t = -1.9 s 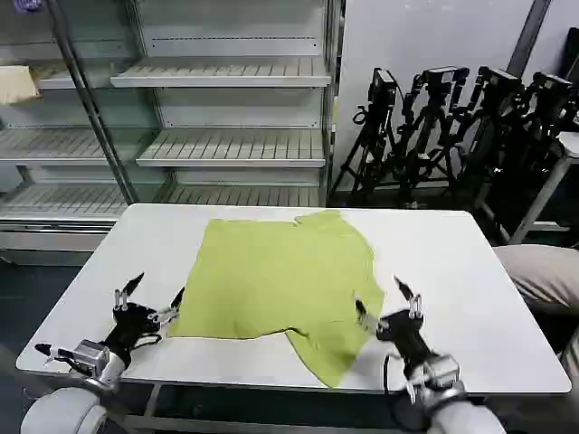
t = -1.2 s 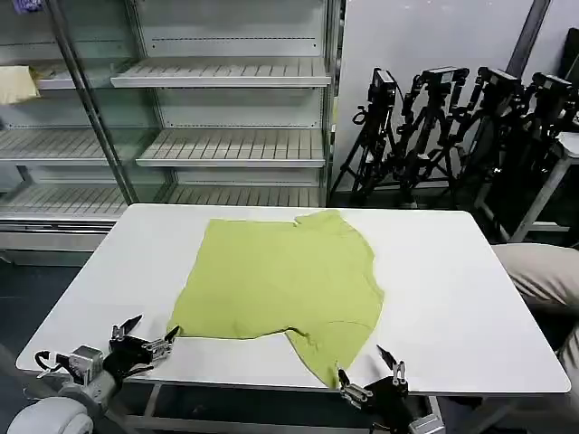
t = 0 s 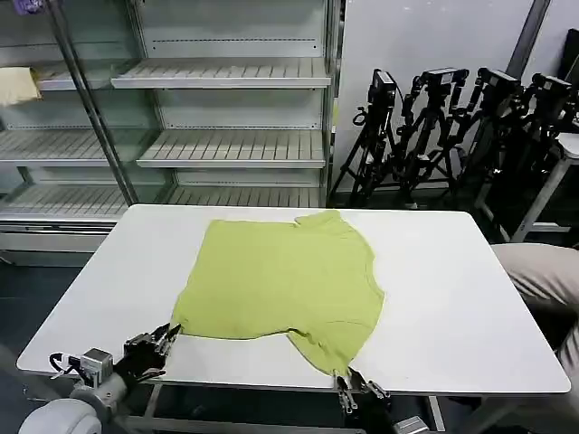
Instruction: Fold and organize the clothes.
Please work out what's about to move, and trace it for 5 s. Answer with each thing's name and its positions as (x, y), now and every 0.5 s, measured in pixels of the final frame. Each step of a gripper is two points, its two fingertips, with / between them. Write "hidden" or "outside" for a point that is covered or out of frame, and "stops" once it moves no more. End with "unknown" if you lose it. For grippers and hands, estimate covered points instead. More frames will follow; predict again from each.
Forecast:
lime green T-shirt: (286, 285) (286, 283) (287, 271) (286, 266) (286, 261) (286, 260) (286, 260) (286, 260) (286, 260) (286, 265) (289, 288)
robot's left gripper: (175, 329)/(175, 329) (182, 307)/(182, 307) (191, 275)/(192, 275) (196, 263)/(196, 263) (197, 261)/(197, 261) (194, 264)/(194, 264) (177, 260)/(204, 263) (178, 270)/(206, 274) (192, 284)/(193, 284) (192, 289)/(192, 289) (176, 321)/(190, 324)
robot's right gripper: (343, 376)/(343, 376) (345, 344)/(345, 344) (346, 297)/(346, 297) (349, 274)/(349, 274) (350, 260)/(350, 260) (350, 257)/(350, 257) (338, 259)/(366, 250) (355, 281)/(385, 273) (370, 302)/(370, 302) (371, 309)/(371, 309) (380, 337)/(401, 332)

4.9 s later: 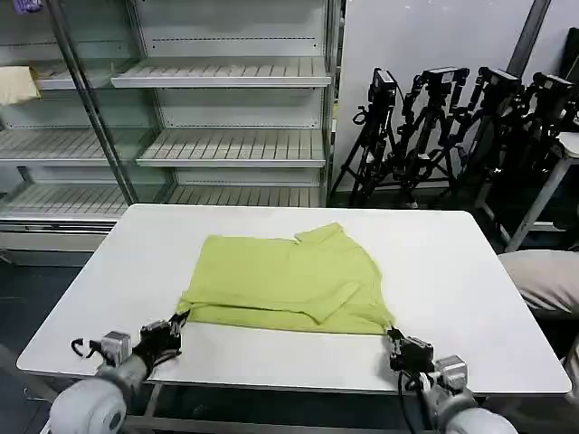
lime green T-shirt: (289, 283) (289, 306) (289, 306) (289, 306) (288, 306) (285, 304) (283, 302) (282, 301) (281, 302) (280, 308) (278, 314)
robot's left gripper: (185, 315)/(185, 315) (152, 328)/(186, 335) (169, 273)/(201, 281) (191, 246)/(218, 251) (188, 244)/(214, 248) (201, 248)/(201, 248) (204, 252)/(204, 252) (204, 245)/(205, 245) (203, 251)/(203, 251) (190, 259)/(191, 259) (188, 270)/(189, 270)
robot's right gripper: (388, 328)/(388, 328) (383, 347)/(419, 335) (375, 280)/(407, 273) (344, 244)/(372, 240) (330, 235)/(356, 232) (340, 237)/(340, 237) (335, 238)/(335, 238) (335, 229)/(335, 229) (342, 240)/(342, 240) (346, 253)/(346, 253) (348, 267)/(348, 267)

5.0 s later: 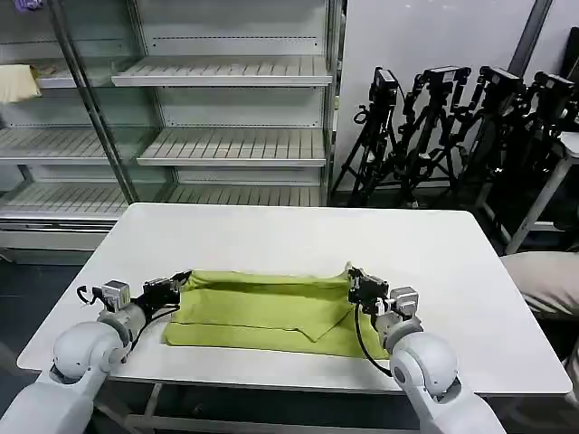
lime green T-shirt: (278, 314) (277, 316) (277, 316) (277, 316) (277, 316) (278, 316) (278, 316) (279, 316) (280, 316) (262, 314) (223, 307)
robot's left gripper: (188, 270)/(189, 270) (186, 278)/(186, 278) (190, 281)/(190, 281) (185, 280)/(185, 281) (172, 282)/(200, 290) (167, 275)/(196, 282) (169, 293)/(200, 293) (191, 300)/(192, 300) (194, 302)/(195, 302) (184, 296)/(184, 296) (113, 270)/(113, 270)
robot's right gripper: (348, 267)/(348, 267) (350, 277)/(350, 277) (354, 280)/(354, 280) (355, 283)/(355, 283) (340, 289)/(369, 283) (345, 292)/(375, 284) stops

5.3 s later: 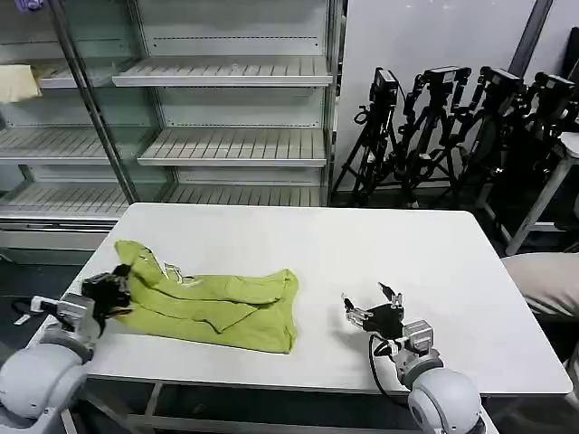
lime green T-shirt: (206, 304) (231, 307) (240, 310) (241, 311) (242, 311) (242, 311) (242, 311) (242, 311) (244, 311) (201, 305) (126, 294)
robot's left gripper: (127, 261)/(127, 261) (203, 270)/(203, 270) (247, 281)/(247, 281) (260, 285)/(261, 285) (267, 282)/(267, 282) (256, 266)/(286, 273) (196, 259)/(227, 265) (189, 289)/(218, 291) (207, 298)/(208, 298) (208, 301)/(208, 301) (115, 283)/(115, 283)
robot's right gripper: (345, 293)/(375, 283) (350, 291)/(380, 282) (361, 285)/(392, 276) (367, 278)/(400, 269) (368, 276)/(401, 268) (370, 275)/(403, 267) (366, 276)/(398, 267) (362, 277)/(395, 268) (357, 278)/(390, 268) (352, 279)/(385, 268) (344, 277)/(376, 267)

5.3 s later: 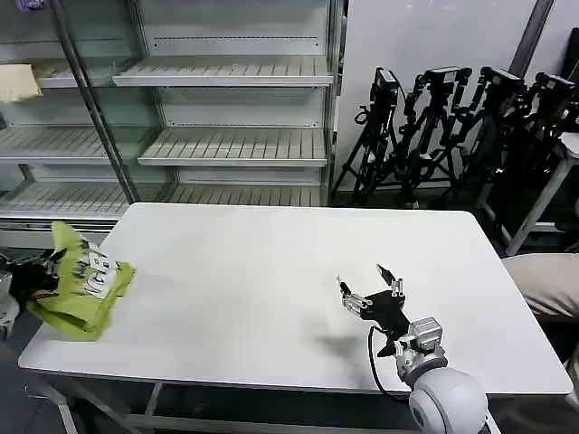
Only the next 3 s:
lime green T-shirt: (81, 288) (161, 294) (242, 301) (271, 300) (289, 299) stops
robot's left gripper: (59, 249)/(59, 249) (185, 289)/(186, 289) (280, 289)/(281, 290) (293, 270)/(325, 276) (294, 260)/(327, 263) (199, 235)/(231, 241) (170, 231)/(203, 240)
robot's right gripper: (341, 275)/(373, 265) (351, 276)/(384, 266) (372, 262)/(407, 252) (389, 245)/(425, 235) (399, 238)/(435, 231) (401, 238)/(436, 231) (397, 243)/(432, 235)

